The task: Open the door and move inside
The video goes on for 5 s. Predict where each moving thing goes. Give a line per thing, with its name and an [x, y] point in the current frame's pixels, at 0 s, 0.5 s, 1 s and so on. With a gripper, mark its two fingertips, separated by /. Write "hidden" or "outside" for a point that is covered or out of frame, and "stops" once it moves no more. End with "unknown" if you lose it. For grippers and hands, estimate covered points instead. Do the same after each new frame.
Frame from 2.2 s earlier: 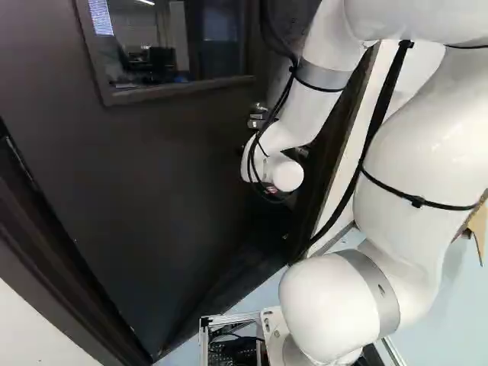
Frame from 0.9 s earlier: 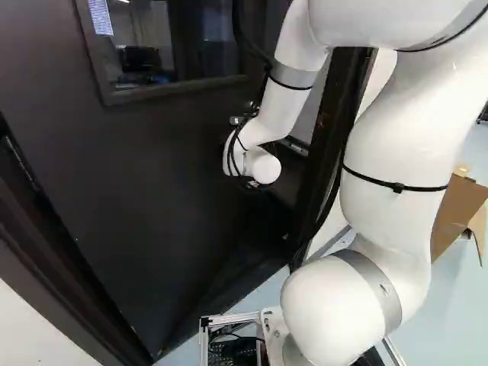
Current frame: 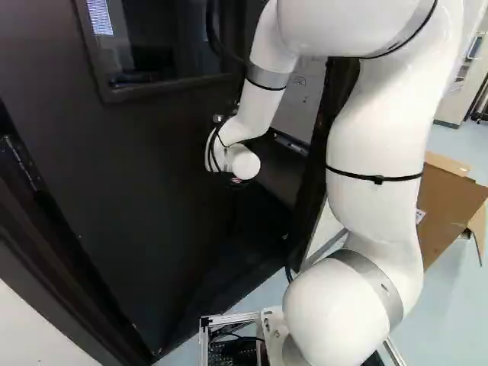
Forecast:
dark door with window: [135, 140] [130, 139] [124, 138] [116, 137] [107, 137] [98, 138] [87, 139] [76, 141] [64, 143] [54, 146] [50, 147]
robot's right gripper: [212, 141]/[240, 142] [201, 140]/[229, 140] [190, 139]/[218, 139] [178, 138]/[207, 138] [164, 139]/[193, 136] [148, 140]/[178, 136] [132, 142]/[162, 136] [114, 146]/[146, 136] [95, 150]/[127, 138] [84, 153]/[116, 139] [100, 149]/[133, 138]

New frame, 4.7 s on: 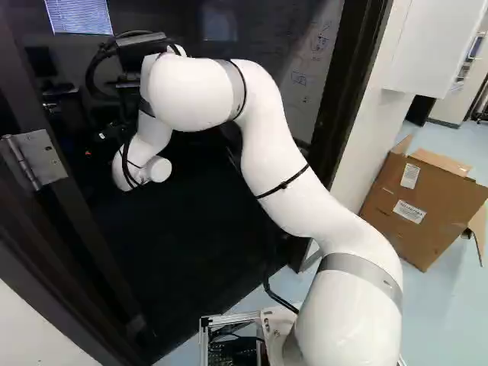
robot's right gripper: [89, 152]/[121, 138] [108, 147]/[140, 137] [125, 145]/[156, 137] [140, 143]/[171, 137] [154, 142]/[184, 136] [166, 141]/[195, 137] [177, 142]/[206, 138] [188, 144]/[218, 140] [199, 146]/[229, 143] [211, 148]/[241, 145] [213, 148]/[243, 145]

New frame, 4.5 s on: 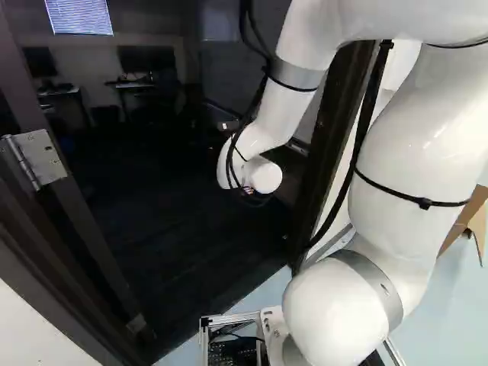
dark door with window: [48, 148] [48, 149] [49, 149] [54, 149] [68, 149] [82, 149] [97, 149] [112, 153] [111, 159] [94, 168] [77, 177]

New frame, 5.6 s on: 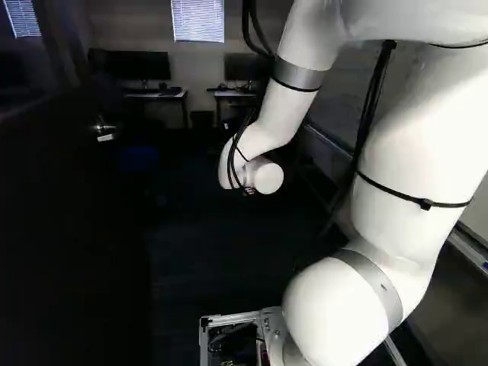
dark door with window: [63, 189] [52, 210] [45, 250] [37, 291] [30, 316] hidden hidden hidden hidden hidden hidden
robot's right gripper: [213, 148]/[243, 145] [213, 148]/[243, 145] [213, 148]/[243, 145] [213, 148]/[243, 145] [213, 148]/[243, 145] [213, 148]/[243, 145] [213, 148]/[243, 145] [213, 148]/[243, 145] [213, 148]/[243, 145] [218, 149]/[248, 146] [231, 153]/[262, 151]

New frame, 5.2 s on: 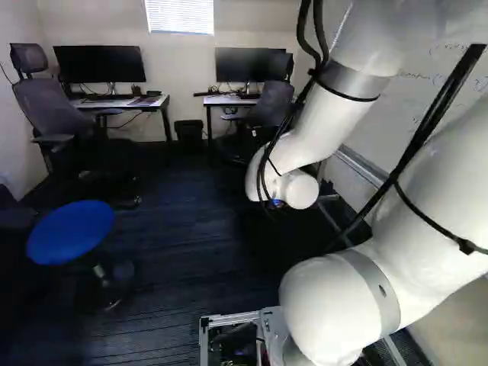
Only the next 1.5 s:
robot's right gripper: [237, 156]/[269, 154] [249, 163]/[281, 161] [253, 166]/[285, 164] [253, 166]/[285, 164]

